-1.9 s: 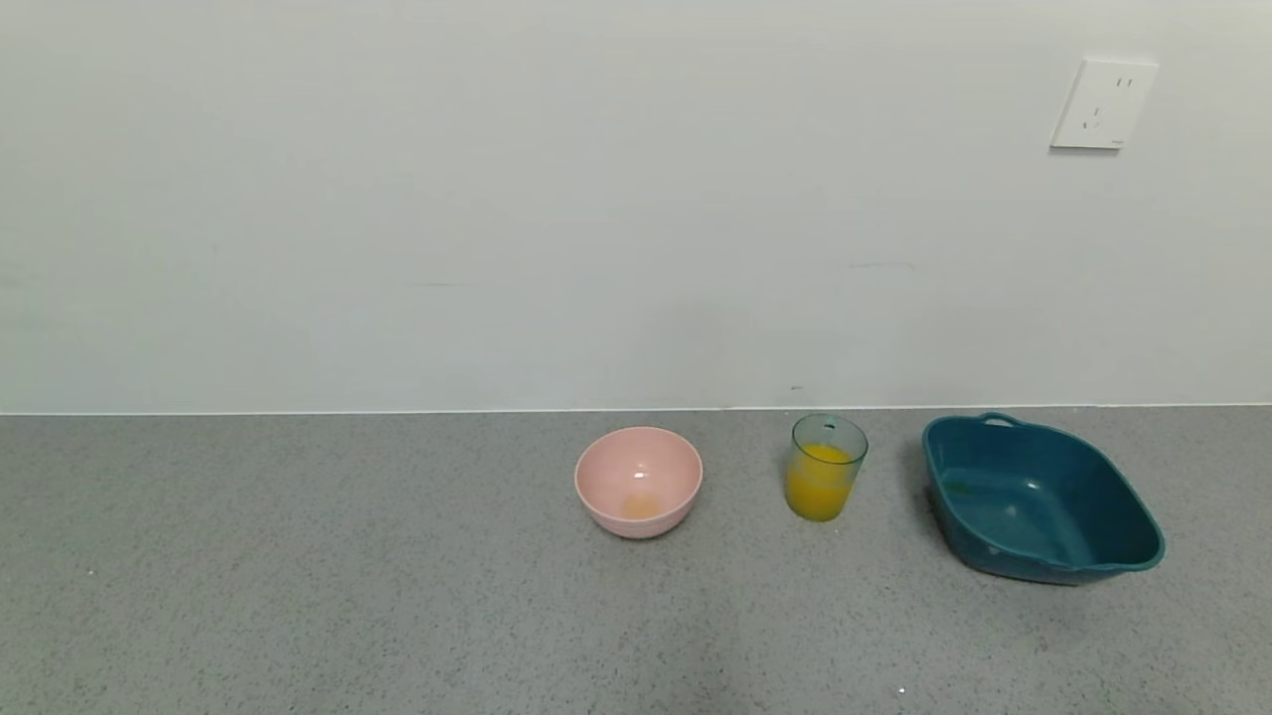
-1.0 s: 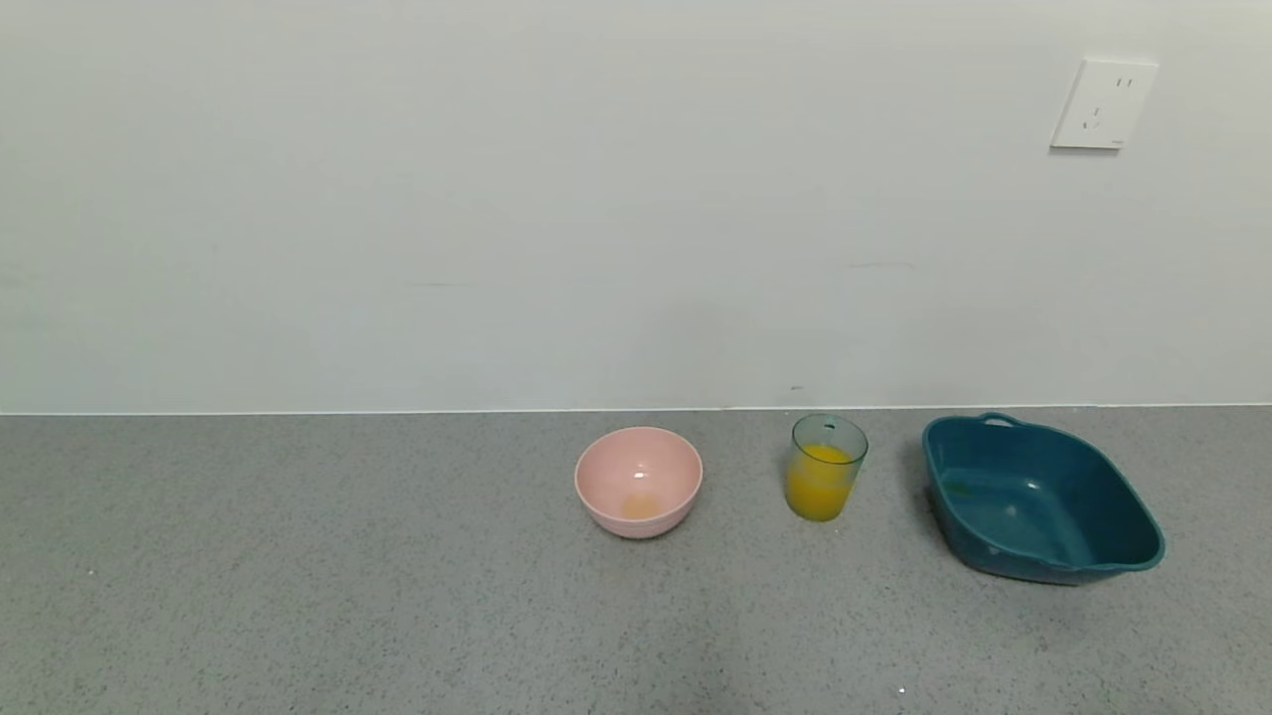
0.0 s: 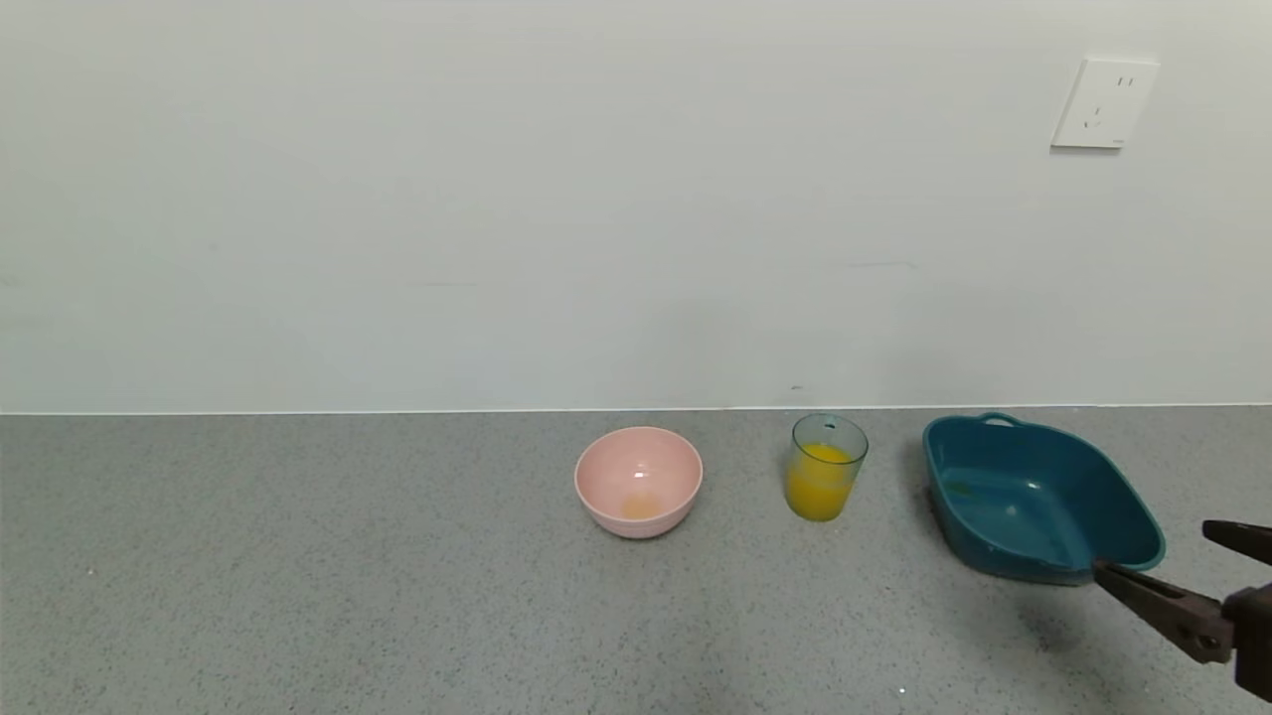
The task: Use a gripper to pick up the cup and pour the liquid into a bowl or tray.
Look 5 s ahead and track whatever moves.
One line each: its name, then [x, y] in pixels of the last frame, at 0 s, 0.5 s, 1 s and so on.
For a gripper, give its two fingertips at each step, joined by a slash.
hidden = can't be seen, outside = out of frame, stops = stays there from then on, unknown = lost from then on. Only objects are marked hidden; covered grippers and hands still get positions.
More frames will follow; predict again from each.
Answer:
robot's right gripper: [1102, 569]/[1210, 531] [956, 550]/[1060, 522] [866, 536]/[961, 516] [827, 526]/[916, 516] [810, 513]/[893, 509] [796, 502]/[876, 502] [789, 491]/[867, 494] [789, 480]/[865, 486] [784, 473]/[859, 479] [784, 469]/[856, 474] [789, 470]/[846, 474]

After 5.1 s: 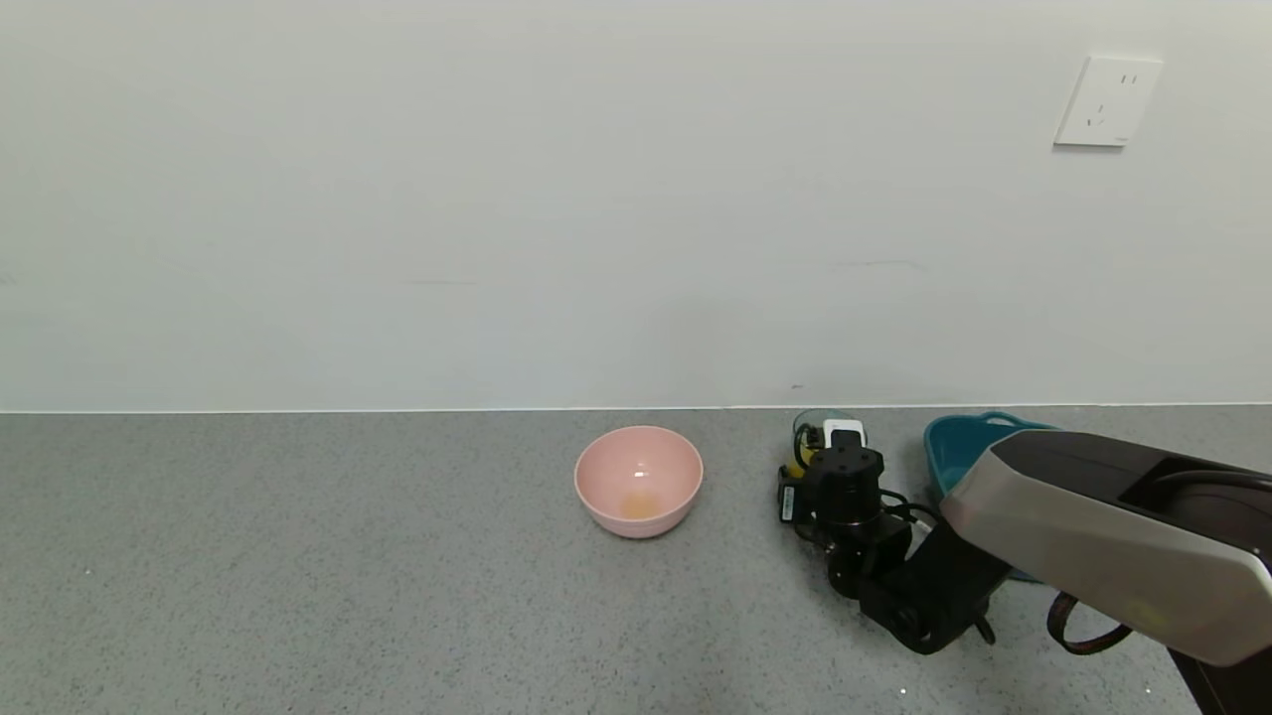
translucent teal cup: [823, 463] [823, 462] [823, 453] [817, 434] [812, 417] [803, 406] [786, 407] [772, 413] [754, 422] [740, 425] [728, 426]
robot's right gripper: [790, 470]/[845, 474] [790, 470]/[845, 474] [791, 462]/[847, 464] [787, 445]/[845, 445] [783, 436]/[843, 434] [772, 422]/[834, 416] [755, 435]/[815, 417] [750, 447]/[807, 420] [738, 463]/[791, 429] [728, 463]/[778, 425] [718, 466]/[765, 424]

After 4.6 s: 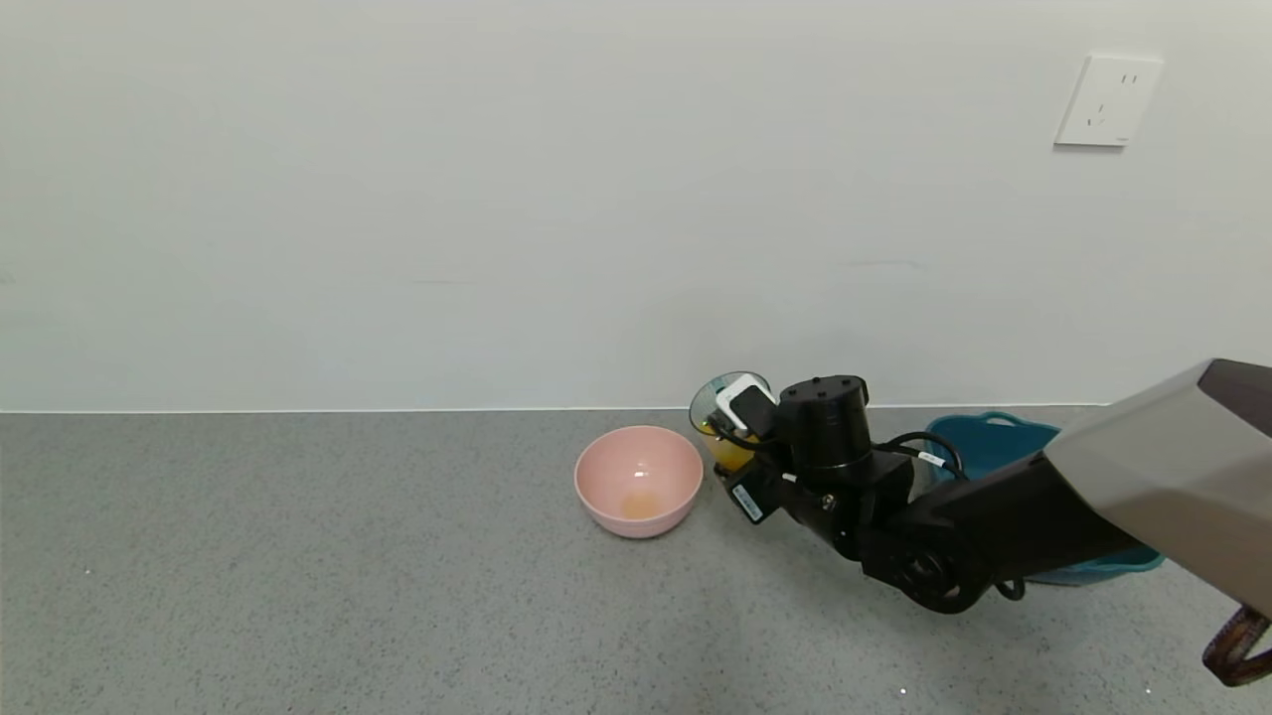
translucent teal cup: [737, 425] [726, 426] [715, 427] [714, 429] [708, 427] [705, 429] [708, 431] [709, 425] [709, 419] [702, 409] [694, 400]
robot's right gripper: [726, 463]/[776, 425] [717, 465]/[763, 422] [714, 471]/[756, 425] [720, 474]/[758, 426] [720, 471]/[752, 418] [726, 469]/[749, 412] [744, 467]/[759, 408] [752, 452]/[761, 392] [754, 439]/[755, 379] [755, 427]/[747, 368] [745, 411]/[731, 351]

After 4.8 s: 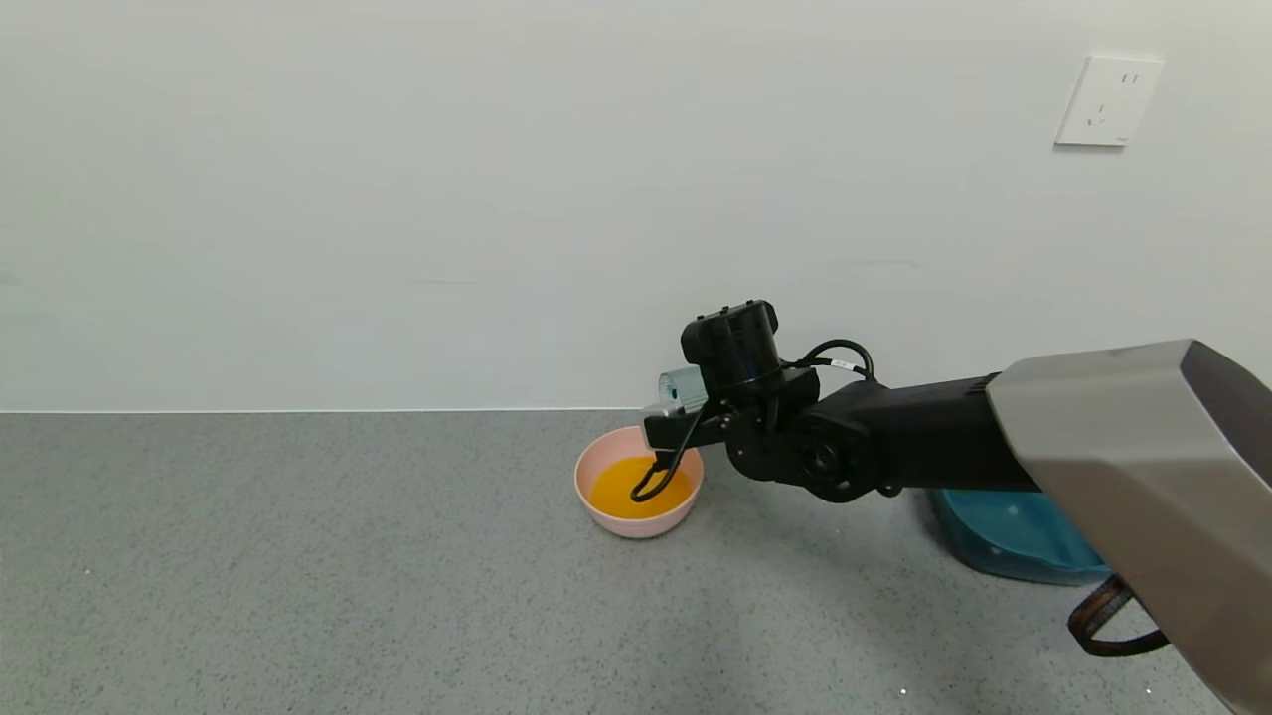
translucent teal cup: [696, 401] [691, 399] [687, 397] [684, 395] [684, 391] [684, 389] [693, 392] [721, 383] [759, 368] [774, 365] [777, 385]
robot's right gripper: [748, 415]/[736, 355] [745, 405]/[727, 346] [739, 402]/[716, 344] [737, 403]/[713, 344] [736, 400]/[713, 342] [735, 399]/[713, 340] [736, 403]/[723, 341] [763, 418]/[769, 351] [778, 416]/[819, 359] [774, 422]/[837, 388] [752, 415]/[820, 402]

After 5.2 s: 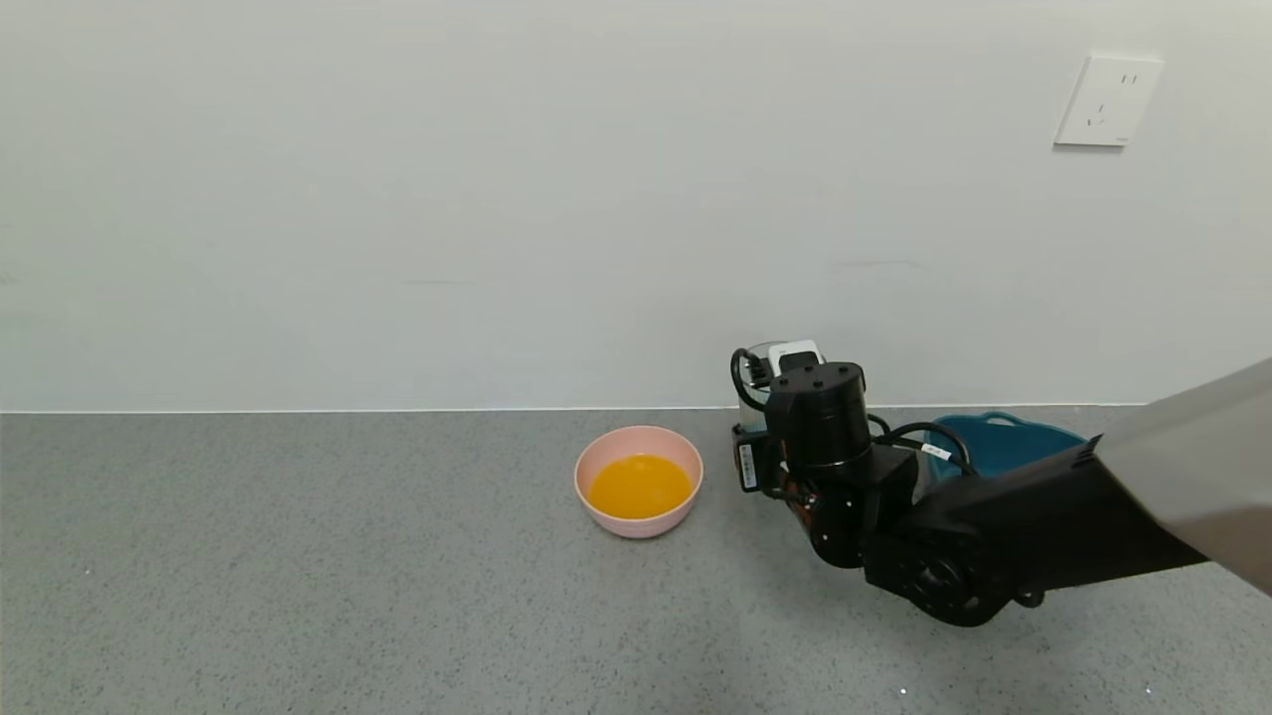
translucent teal cup: [777, 397] [782, 411] [788, 424] [791, 434] [790, 436] [790, 440] stops
robot's right gripper: [746, 427]/[813, 417] [756, 449]/[820, 445] [764, 452]/[824, 452] [763, 442]/[819, 443] [758, 446]/[813, 447] [762, 451]/[816, 452] [763, 453]/[817, 454] [764, 456]/[817, 456] [759, 458]/[822, 458] [758, 457]/[826, 457] [763, 472]/[836, 468]

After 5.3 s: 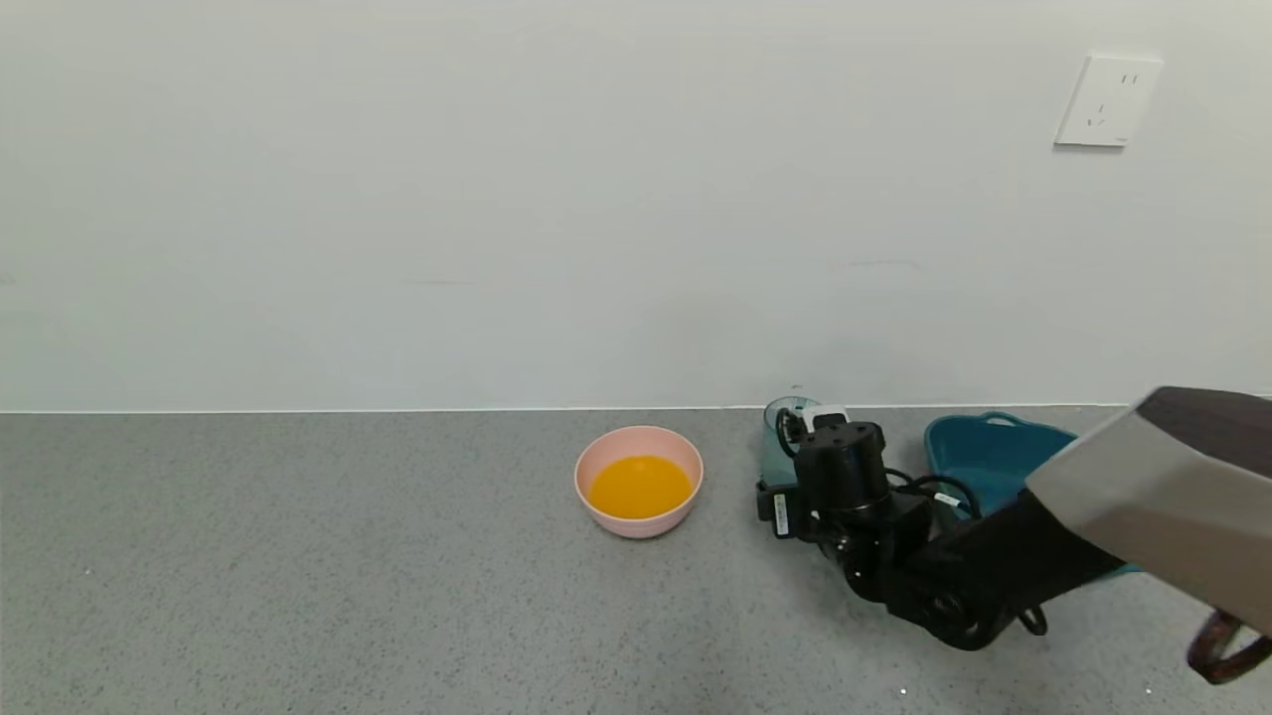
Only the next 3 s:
robot's right gripper: [767, 485]/[845, 476] [804, 500]/[897, 481] [870, 538]/[971, 503] [987, 577]/[1085, 516] [1196, 598]/outside outside outside

